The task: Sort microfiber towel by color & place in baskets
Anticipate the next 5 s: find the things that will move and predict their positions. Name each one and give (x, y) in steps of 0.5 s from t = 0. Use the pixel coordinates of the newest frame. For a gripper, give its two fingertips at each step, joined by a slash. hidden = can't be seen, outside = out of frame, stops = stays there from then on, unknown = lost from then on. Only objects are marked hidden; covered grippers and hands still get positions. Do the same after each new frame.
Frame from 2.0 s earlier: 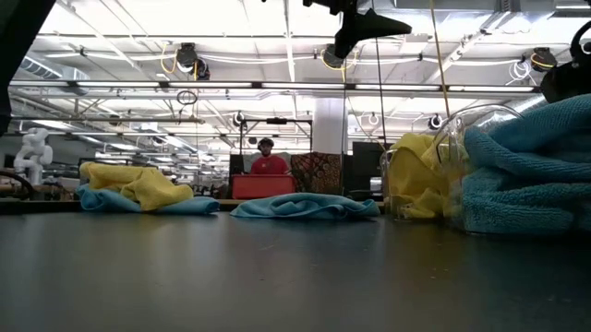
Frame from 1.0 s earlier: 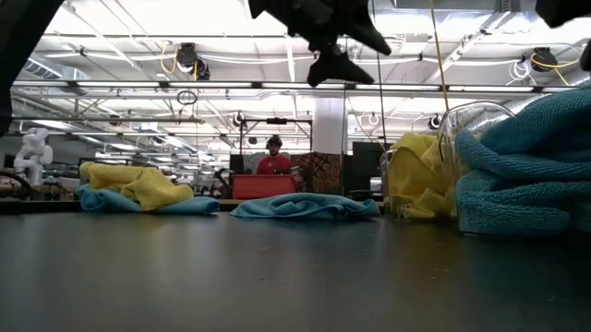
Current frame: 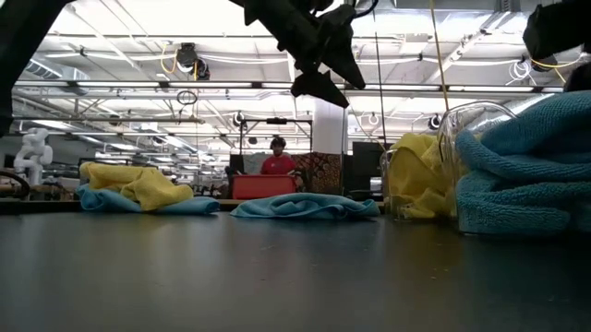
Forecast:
blue microfiber towel: (306, 207) (306, 207) (306, 207) (306, 207) (306, 207) (304, 207) (301, 207) (303, 206) (321, 179) (364, 96) (406, 14)
robot's left gripper: (348, 106)/(363, 88) (348, 106)/(362, 89) (329, 129)/(343, 116) (310, 154)/(324, 145) (298, 169)/(313, 165) (282, 213)/(299, 212) (277, 226)/(292, 226) (287, 226)/(288, 226) (326, 159)/(327, 158) (348, 70)/(348, 69) outside
robot's right gripper: outside outside outside outside outside outside outside outside outside outside outside/(425, 13)

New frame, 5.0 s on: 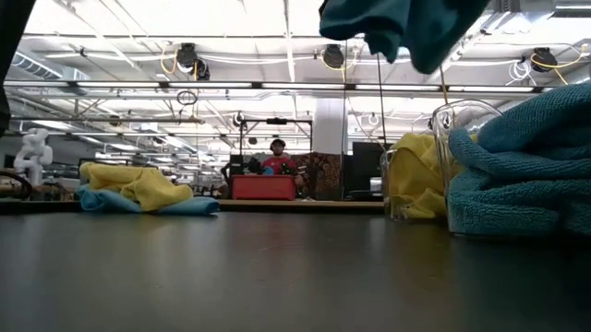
blue microfiber towel: (406, 14) (396, 9) (421, 10) (491, 21) (519, 64) (517, 125) (517, 138) (508, 109) (499, 107) (502, 113) (504, 115)
robot's left gripper: outside outside outside outside outside outside (386, 6)/outside (385, 6)/outside (386, 6)/outside (382, 14)/outside (371, 33)/outside
robot's right gripper: outside/(425, 13) outside/(392, 10) outside outside (540, 73)/(539, 74) (530, 164)/(529, 165) (517, 199)/(516, 199) (522, 141)/(508, 159) (518, 52)/(499, 81) (484, 77)/(480, 80) (494, 171)/(494, 171)

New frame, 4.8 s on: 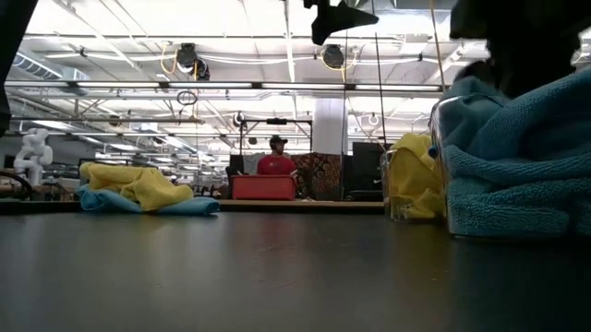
blue microfiber towel: (503, 116) (505, 112) (507, 108) (511, 90) (515, 63) (520, 68) (526, 81) stops
yellow microfiber towel: (138, 185) (138, 185) (138, 185) (138, 185) (138, 185) (138, 185) (138, 185) (138, 186) (138, 187) (139, 184) (146, 168)
robot's left gripper: (379, 20)/outside (365, 44)/(375, 5) (349, 65)/(360, 31) (290, 91)/(300, 74) (209, 130)/(216, 128) (175, 157)/(182, 156) (183, 147)/(192, 144) (144, 145)/(148, 147) (141, 161)/(143, 168) (137, 183)/(136, 184) (144, 150)/(144, 150)
robot's right gripper: (494, 146)/(493, 146) (506, 200)/(505, 200) (499, 160)/(496, 162) (492, 79)/(477, 99) outside/(458, 26) (510, 15)/(487, 47) (455, 25)/(439, 63) (436, 19)/(425, 60) (431, 5)/(422, 49) outside/(420, 36) outside/(430, 15)

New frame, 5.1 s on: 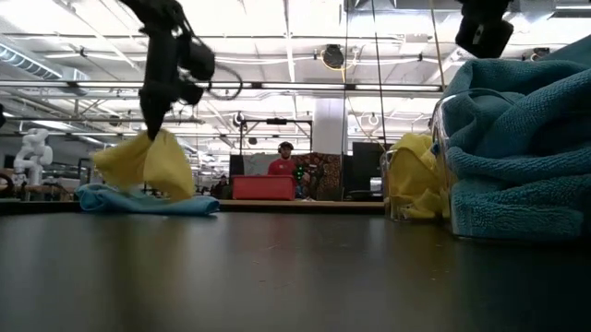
yellow microfiber towel: (148, 165) (213, 97) (275, 59) (335, 28) (359, 23) (374, 23) (389, 24) (445, 63) (474, 114) (457, 149) (452, 151)
robot's left gripper: (152, 139)/(152, 139) (211, 69)/(211, 69) outside outside outside outside outside outside (332, 3)/outside stops
robot's right gripper: outside/(433, 5) outside outside outside outside/(360, 3) outside outside (461, 58)/(461, 58) (478, 126)/(478, 126) (454, 184)/(454, 184) (451, 213)/(452, 213)

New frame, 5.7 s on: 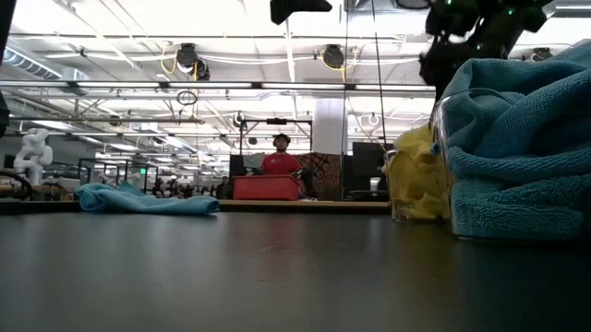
blue microfiber towel: (145, 202) (145, 202) (145, 202) (145, 202) (145, 202) (145, 202) (145, 202) (153, 202) (185, 195) (236, 164) (280, 108)
robot's left gripper: (331, 8)/outside (320, 27)/outside (259, 84)/(269, 74) (212, 124)/(223, 125) (167, 164)/(181, 167) (142, 187)/(162, 191) (143, 199)/(168, 201) (147, 218)/(167, 220) (190, 208)/(191, 208) (238, 148)/(239, 148) (288, 68)/(288, 67)
robot's right gripper: (433, 144)/(443, 154) (431, 95)/(441, 114) (432, 41)/(437, 66) (455, 22)/(454, 54) (468, 11)/(462, 46) (468, 9)/(463, 45) (468, 9)/(463, 45) (464, 4)/(460, 41) (464, 5)/(458, 42) (439, 4)/(434, 39) outside/(414, 32)

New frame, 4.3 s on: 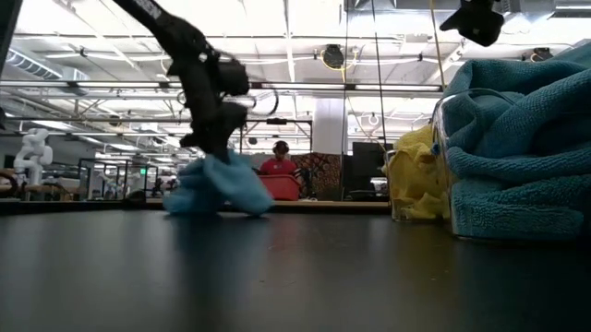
blue microfiber towel: (525, 85) (525, 85) (525, 85) (525, 85) (525, 85) (525, 85) (525, 85) (528, 89) (532, 101) (533, 105) (534, 108)
blue microfiber towel: (218, 186) (262, 130) (306, 74) (337, 27) (319, 17) (336, 13) (422, 25) (519, 58) (577, 97) (577, 108) (577, 115)
robot's left gripper: (222, 173)/(223, 172) (267, 104)/(267, 103) (316, 11)/(316, 10) outside outside outside outside outside (314, 19)/outside (308, 33)/(315, 3) (302, 39)/(307, 11)
robot's right gripper: (450, 5)/(444, 41) (432, 2)/(427, 37) outside/(395, 28) outside/(351, 21) outside/(324, 3) outside outside (562, 39)/(561, 39) outside outside outside

